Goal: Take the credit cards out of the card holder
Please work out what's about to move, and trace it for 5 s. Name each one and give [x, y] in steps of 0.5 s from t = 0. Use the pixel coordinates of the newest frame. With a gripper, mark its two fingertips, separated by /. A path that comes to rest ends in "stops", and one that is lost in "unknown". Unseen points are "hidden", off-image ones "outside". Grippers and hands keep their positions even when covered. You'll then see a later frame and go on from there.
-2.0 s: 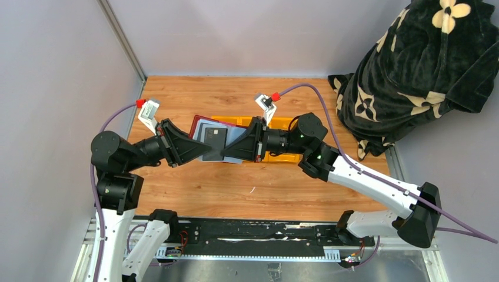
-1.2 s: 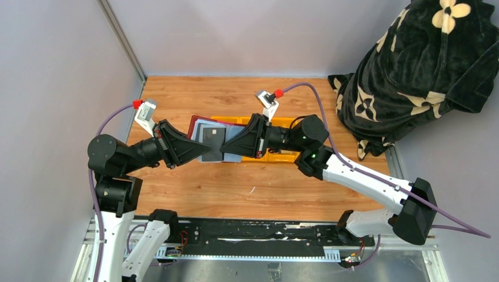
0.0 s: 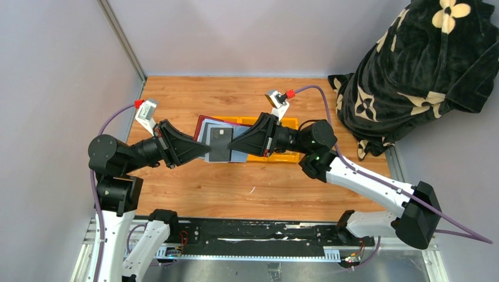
black credit card: [221, 145] [222, 146] [221, 145] [220, 142] [220, 141] [224, 142] [224, 142] [225, 141] [229, 142] stops

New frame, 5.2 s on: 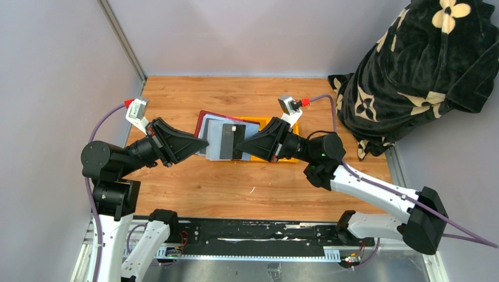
black credit card: [232, 142] [257, 145] hidden hidden hidden hidden hidden hidden hidden hidden hidden
robot's right gripper: [236, 145]/[236, 145] [258, 150]/[258, 150] [282, 136]/[282, 136] [260, 136]/[260, 136] [253, 141]/[253, 141] [252, 119]/[262, 119] [260, 111]/[273, 102] [216, 143]/[235, 123] [213, 138]/[233, 117] [233, 134]/[252, 119] [226, 138]/[244, 118]

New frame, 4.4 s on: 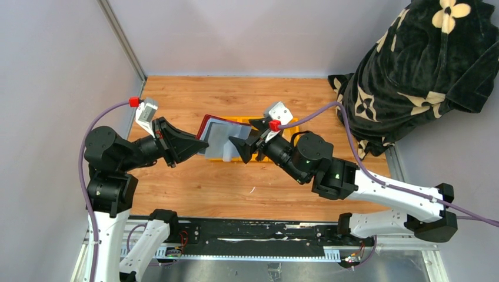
robot's right gripper: [230, 135]/[248, 119] [228, 136]/[247, 117] [211, 138]/[230, 114] [211, 134]/[229, 115] [226, 133]/[241, 118] [248, 143]/[264, 122] [213, 143]/[231, 121] [224, 135]/[238, 118] [228, 140]/[240, 123] [234, 136]/[241, 126] [235, 145]/[241, 133]

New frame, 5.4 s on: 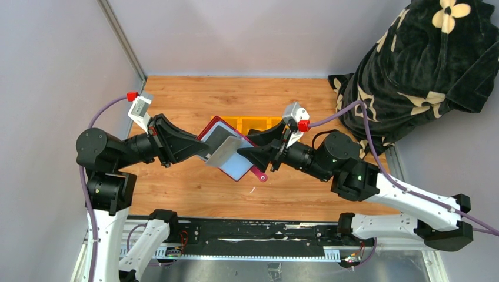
red card holder with clear sleeves: [229, 148] [228, 147] [228, 146] [227, 144] [226, 143] [225, 142] [224, 141] [223, 139] [223, 138] stops
dark grey credit card: [218, 143] [217, 142] [216, 141] [215, 140] [214, 140] [213, 139] [212, 138] [211, 138] stops
robot's left gripper: [208, 142]/[208, 142] [207, 140]/[207, 141] [206, 136]/[206, 136] [207, 139]/[207, 140] [210, 147]/[211, 148] [210, 151]/[210, 152] [210, 152]/[210, 153] [209, 154]/[209, 154] [209, 147]/[210, 158] [212, 150]/[213, 154] [213, 158]/[213, 158]
robot's right gripper: [237, 150]/[243, 138] [242, 156]/[248, 143] [261, 152]/[268, 140] [253, 146]/[264, 125] [232, 156]/[235, 134] [229, 151]/[227, 139] [228, 151]/[226, 143] [230, 150]/[228, 142] [228, 146]/[228, 146] [223, 147]/[223, 147] [220, 151]/[220, 146]

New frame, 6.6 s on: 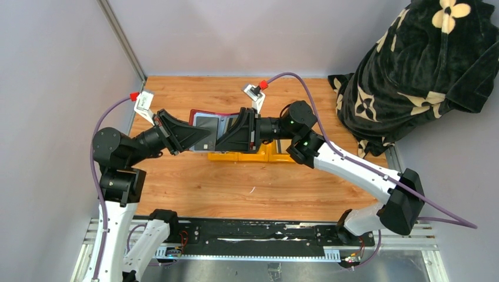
red card holder with clear sleeves: [218, 132] [215, 128] [212, 123] [214, 122] [216, 122] [215, 122] [214, 125] [215, 126] [217, 127] stops
dark grey credit card: [206, 133] [204, 129] [202, 123] [207, 123] [212, 124] [212, 125] [210, 127] [212, 127] [215, 130] [217, 131] [219, 132]
robot's right gripper: [215, 147]/[214, 144] [212, 140]/[211, 139] [211, 133]/[211, 133] [218, 134]/[218, 134] [223, 140]/[223, 140] [223, 134]/[221, 131] [218, 132]/[218, 131] [220, 132]/[220, 132] [225, 137]/[224, 136] stops

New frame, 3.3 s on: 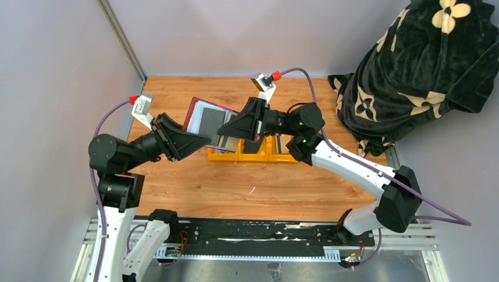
red card holder with clear sleeves: [214, 125] [216, 126] [218, 127] [219, 128] [222, 129] [223, 130] [223, 131] [222, 129] [221, 128] [219, 129] [215, 133]
dark grey credit card: [211, 126] [214, 129] [217, 131] [218, 132] [222, 132] [223, 134] [222, 136] [223, 134] [224, 135] [222, 135] [217, 138]
robot's left gripper: [209, 133]/[210, 137] [210, 133]/[210, 134] [210, 133]/[210, 133] [209, 132]/[209, 133] [209, 132]/[209, 133] [209, 131]/[209, 132] [208, 129]/[208, 130] [205, 125]/[205, 126] [203, 124]/[203, 124] [202, 125]/[202, 126] [204, 131]/[206, 138]
robot's right gripper: [218, 130]/[218, 130] [223, 136]/[223, 136] [224, 136]/[224, 135] [225, 135]/[225, 135] [230, 137]/[230, 137] [231, 137]/[231, 137] [229, 141]/[229, 141] [227, 139]/[227, 139] [229, 141]/[229, 141] [224, 137]/[224, 137] [214, 138]/[214, 138]

